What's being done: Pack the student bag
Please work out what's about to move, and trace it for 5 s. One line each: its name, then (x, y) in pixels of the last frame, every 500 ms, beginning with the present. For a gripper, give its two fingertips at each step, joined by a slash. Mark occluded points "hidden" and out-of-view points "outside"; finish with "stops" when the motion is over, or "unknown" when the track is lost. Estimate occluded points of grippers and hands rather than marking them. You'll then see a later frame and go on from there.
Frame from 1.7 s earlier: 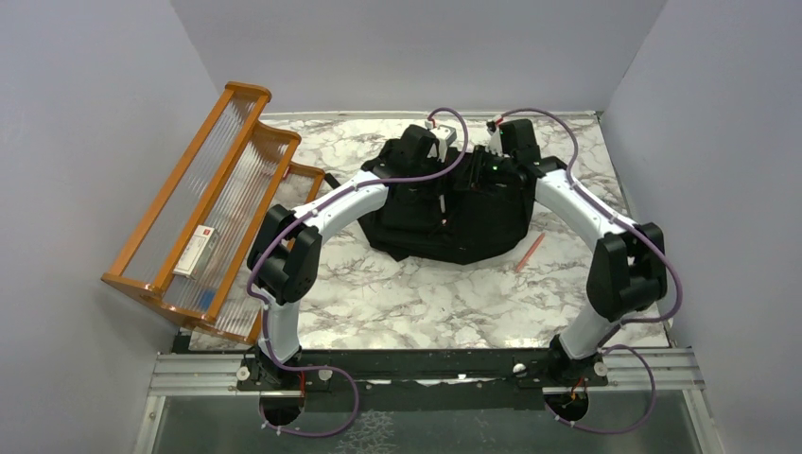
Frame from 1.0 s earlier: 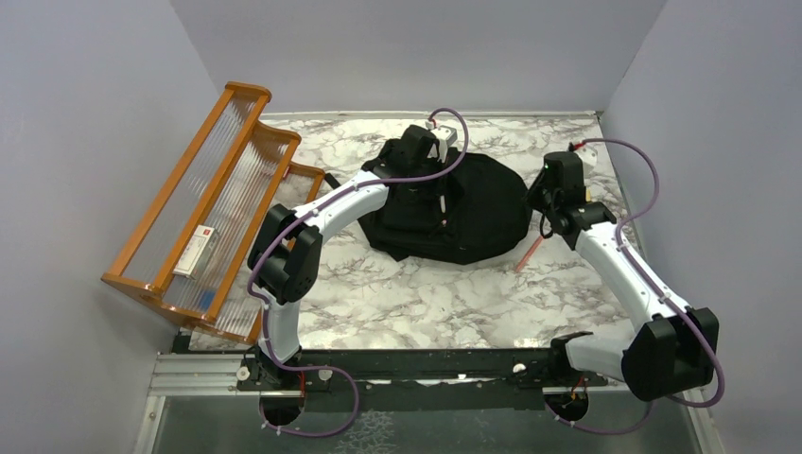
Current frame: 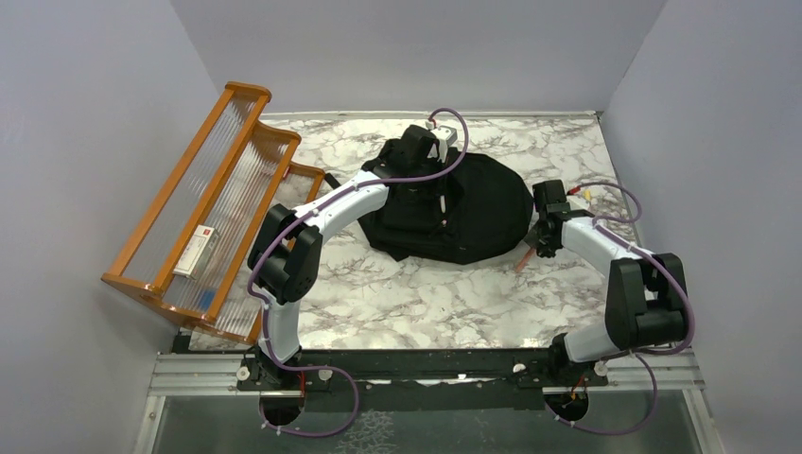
orange-red pen: (530, 252) (530, 252) (540, 240) (518, 192) (476, 184) (461, 184) (452, 191) (450, 194) (446, 186) hidden hidden
robot's right gripper: (534, 244)/(541, 249) (532, 247)/(536, 249) (547, 232)/(549, 234) (524, 183)/(527, 184) (476, 178)/(478, 179) (462, 177)/(464, 178) (453, 184)/(455, 185) (450, 187)/(452, 188) (445, 178)/(447, 179) (440, 193)/(442, 194) (434, 197)/(438, 199)

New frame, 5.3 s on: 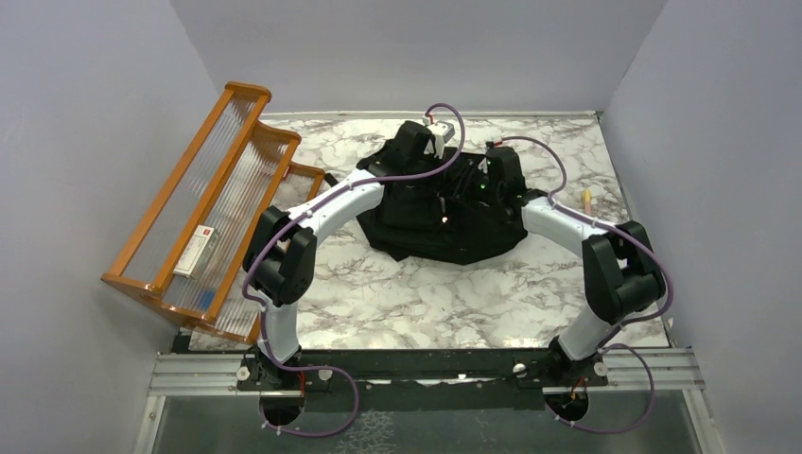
robot's left gripper: (444, 188)/(444, 188) (444, 188)/(444, 188) (445, 188)/(445, 188) (442, 191)/(442, 191) (442, 194)/(442, 194) (442, 193)/(442, 193) (443, 193)/(443, 193) (442, 190)/(442, 190) (443, 174)/(450, 177) (487, 150)/(496, 154) (544, 177)/(555, 182)
robot's right gripper: (440, 193)/(446, 197) (480, 178)/(487, 182) (553, 177)/(564, 186) (567, 188)/(582, 200) (565, 201)/(581, 212) (574, 219)/(586, 234) (565, 211)/(573, 227) (566, 207)/(576, 223) (564, 185)/(576, 201) (561, 153)/(576, 163) (561, 157)/(578, 166)

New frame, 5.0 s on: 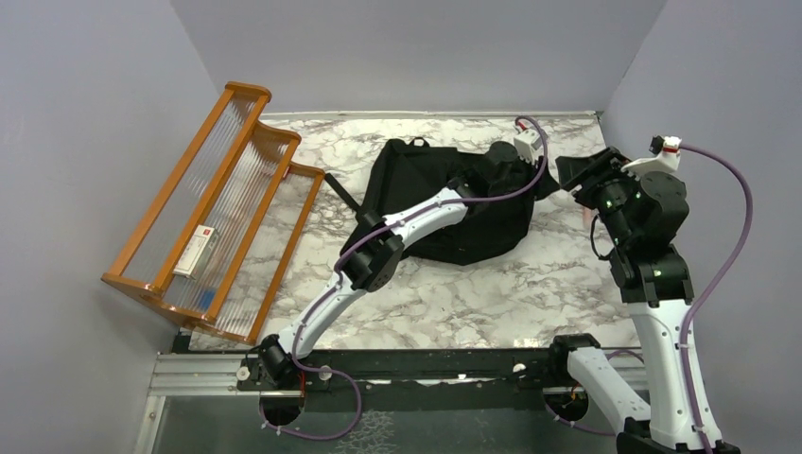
yellow and pink highlighter: (588, 206) hidden hidden hidden hidden hidden (588, 206) (588, 206) (588, 206) hidden (573, 198)
robot's left gripper: (545, 178)/(555, 183) (491, 177)/(502, 181) (463, 166)/(475, 169) (456, 167)/(468, 170) stops
robot's right gripper: (562, 157)/(578, 167) (552, 181)/(570, 192) (547, 180)/(566, 186) (542, 169)/(561, 171) (557, 164)/(577, 168) (567, 164)/(586, 168) (574, 157)/(593, 161) (577, 178)/(595, 188) (586, 196)/(594, 213) (587, 198)/(591, 215) (566, 193)/(574, 208)

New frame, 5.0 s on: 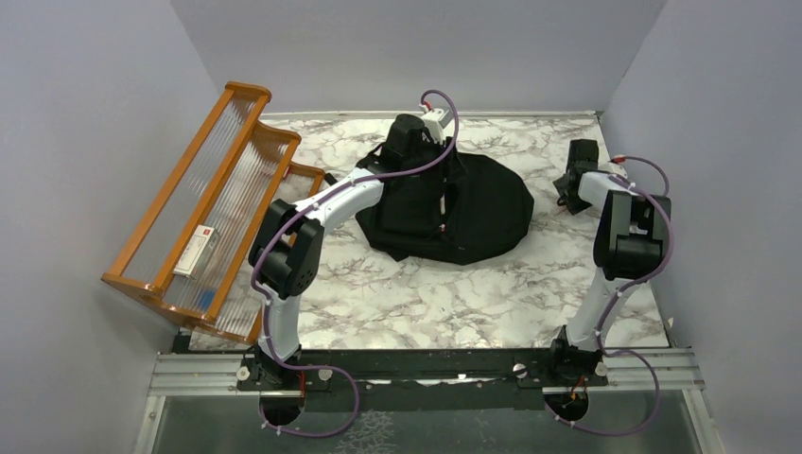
yellow and pink highlighter: (573, 198) (571, 193) (570, 192) (563, 172) (544, 176) (535, 176) (523, 175) (488, 178) (461, 186) (453, 191) (448, 194)
robot's left gripper: (454, 168)/(465, 172) (454, 169)/(465, 173) (453, 170)/(465, 173) (433, 167)/(448, 171) (430, 185)/(447, 192) (431, 191)/(441, 197) (434, 187)/(434, 187) stops
robot's right gripper: (564, 193)/(573, 208) (556, 192)/(568, 206) (562, 199)/(566, 203) (557, 177)/(562, 181) (539, 180)/(543, 183) (533, 183)/(537, 186) (523, 175)/(527, 178) (479, 182)/(482, 185) (457, 188)/(461, 191) (448, 193)/(452, 196) (442, 196)/(445, 198)

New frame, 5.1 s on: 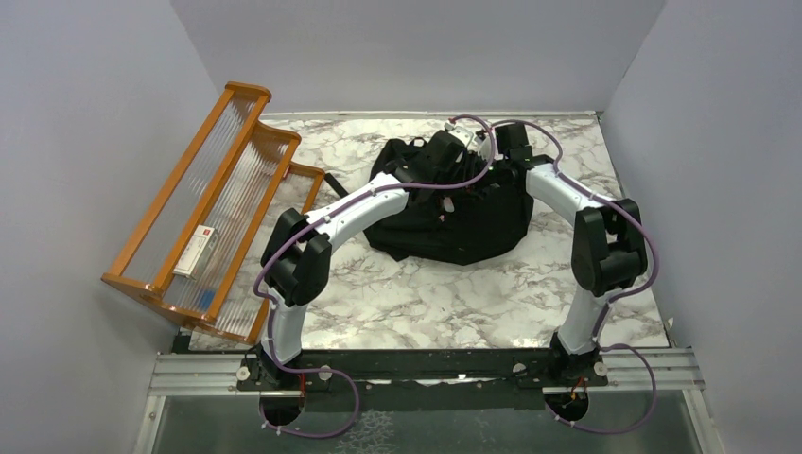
robot's left gripper: (433, 181)/(433, 181) (433, 181)/(433, 181) (433, 181)/(433, 181) (433, 182)/(433, 182) (434, 184)/(434, 184) (434, 184)/(434, 184) (438, 186)/(438, 186) (444, 190)/(444, 190) (451, 194)/(452, 195) (440, 183)/(456, 190) (439, 194)/(441, 195)
robot's right gripper: (441, 195)/(445, 197) (435, 190)/(439, 192) (432, 188)/(437, 191) (435, 187)/(443, 191) (454, 176)/(464, 179) (454, 193)/(465, 196) (458, 194)/(458, 194) stops

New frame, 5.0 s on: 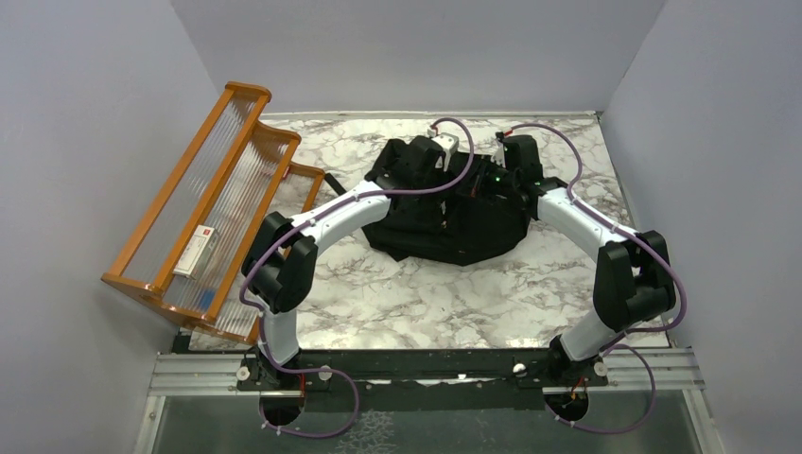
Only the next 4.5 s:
robot's left gripper: (439, 195)/(441, 195) (443, 205)/(443, 205) (433, 211)/(434, 211) (404, 212)/(404, 212) (402, 225)/(402, 225) stops
robot's right gripper: (458, 192)/(458, 192) (457, 192)/(457, 192) (461, 189)/(466, 190) (455, 200)/(463, 203) (429, 232)/(436, 234) (430, 238)/(441, 242) (430, 240)/(442, 245) (429, 233)/(439, 238) (428, 235)/(434, 238) (433, 229)/(433, 229)

